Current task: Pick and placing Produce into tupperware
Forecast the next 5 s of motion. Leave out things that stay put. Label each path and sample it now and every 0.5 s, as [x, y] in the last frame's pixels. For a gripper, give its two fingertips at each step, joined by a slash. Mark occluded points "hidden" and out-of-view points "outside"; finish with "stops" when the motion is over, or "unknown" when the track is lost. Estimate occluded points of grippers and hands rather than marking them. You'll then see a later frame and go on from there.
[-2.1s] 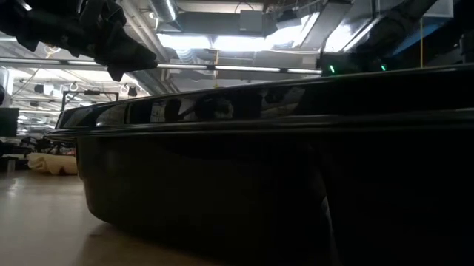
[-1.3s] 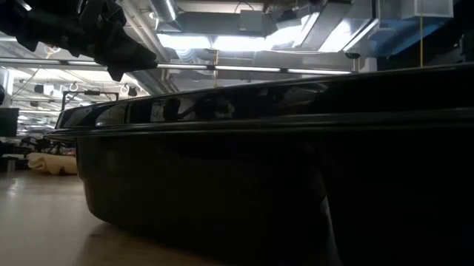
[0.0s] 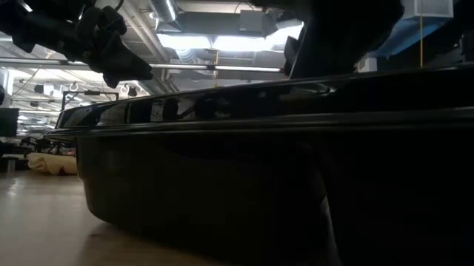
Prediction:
left gripper: [153, 77]/[152, 69] [150, 81]/[149, 73] [150, 81]/[149, 73] [150, 81]/[149, 73] [150, 81]/[149, 73] [150, 81]/[149, 73] [151, 84]/[149, 74] [145, 97]/[145, 83] [126, 118]/[134, 109] [125, 136]/[140, 131] [128, 149]/[147, 145]
right gripper: [281, 89]/[295, 101] [290, 118]/[308, 131] [289, 121]/[313, 134] [288, 122]/[317, 135] [253, 28]/[300, 38] [265, 48]/[289, 44] [291, 67]/[296, 69] [316, 81]/[322, 86] [321, 89]/[326, 94] stops

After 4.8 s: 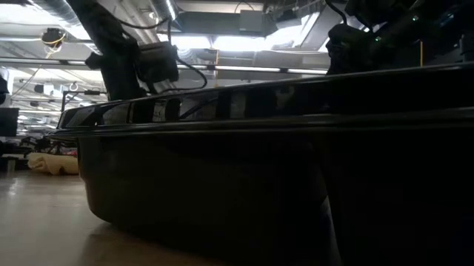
left gripper: [127, 148]/[147, 144] [130, 151]/[147, 148] [140, 149]/[152, 146] [156, 132]/[167, 129] [190, 105]/[202, 101] [199, 102]/[213, 94] [209, 99]/[224, 86] [211, 101]/[228, 87] [209, 105]/[228, 92] [201, 87]/[224, 75] [190, 53]/[218, 43]

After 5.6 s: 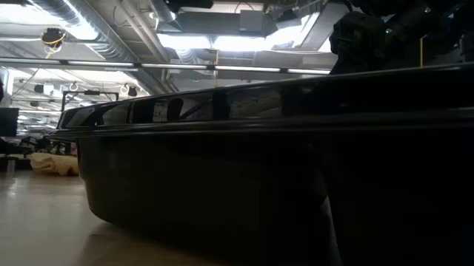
left gripper: [176, 12]/[211, 5] [190, 26]/[203, 15] [197, 40]/[197, 28] [192, 48]/[191, 37] [190, 55]/[189, 45] [186, 78]/[188, 68] [186, 87]/[189, 77] [189, 86]/[192, 75] stops
right gripper: [321, 83]/[327, 89] [320, 83]/[326, 89] [320, 83]/[326, 89] [320, 83]/[326, 89] [320, 83]/[326, 89] [317, 90]/[326, 97] [322, 103]/[335, 109] [331, 120]/[349, 124] [330, 128]/[348, 132] [329, 136]/[348, 139] [329, 143]/[346, 146]

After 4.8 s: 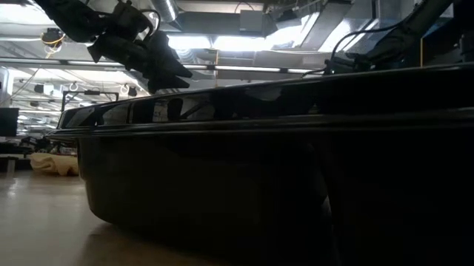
left gripper: [190, 86]/[193, 75] [190, 86]/[193, 75] [190, 86]/[193, 75] [190, 86]/[193, 75] [190, 86]/[193, 75] [196, 80]/[197, 68] [205, 72]/[206, 58] [207, 69]/[207, 53] [208, 66]/[206, 50] stops
right gripper: [329, 140]/[347, 144] [330, 146]/[344, 149] [332, 148]/[342, 151] [323, 129]/[334, 132] [312, 106]/[324, 109] [319, 24]/[347, 35] [349, 30]/[378, 48] [363, 53]/[392, 70] [373, 75]/[403, 91] [375, 87]/[403, 103] [348, 62]/[363, 82]

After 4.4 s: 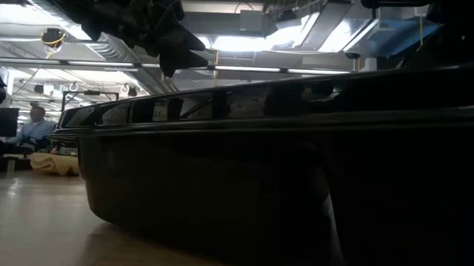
left gripper: [208, 64]/[205, 47] [208, 64]/[205, 47] [208, 64]/[206, 46] [200, 78]/[203, 64] [188, 112]/[202, 106] [185, 134]/[204, 130] [186, 145]/[205, 141] [187, 150]/[204, 147] [189, 151]/[201, 148] [188, 139]/[200, 136] [187, 124]/[198, 121]
right gripper: [381, 92]/[411, 107] [354, 67]/[371, 86] [327, 42]/[331, 65] [315, 60]/[320, 77] [312, 78]/[321, 92] stops

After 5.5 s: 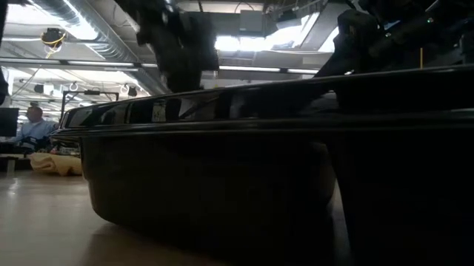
red produce piece: hidden [224, 25] [230, 56] hidden hidden hidden hidden hidden hidden hidden hidden
left gripper: [185, 109]/[197, 106] [210, 46]/[230, 29] [212, 69]/[242, 57] [225, 100]/[241, 83] [222, 104]/[244, 89] [213, 74]/[240, 59] [201, 24]/[233, 9] [195, 43]/[208, 33] [193, 76]/[194, 66] [189, 89]/[190, 79] [189, 89]/[190, 80]
right gripper: [311, 79]/[320, 93] [312, 79]/[321, 93] [314, 81]/[323, 94] [323, 84]/[333, 98] [327, 86]/[337, 99] [319, 72]/[328, 86] [304, 50]/[314, 64] [313, 77]/[331, 83] [318, 111]/[339, 115] [319, 133]/[338, 137] [315, 149]/[333, 151]

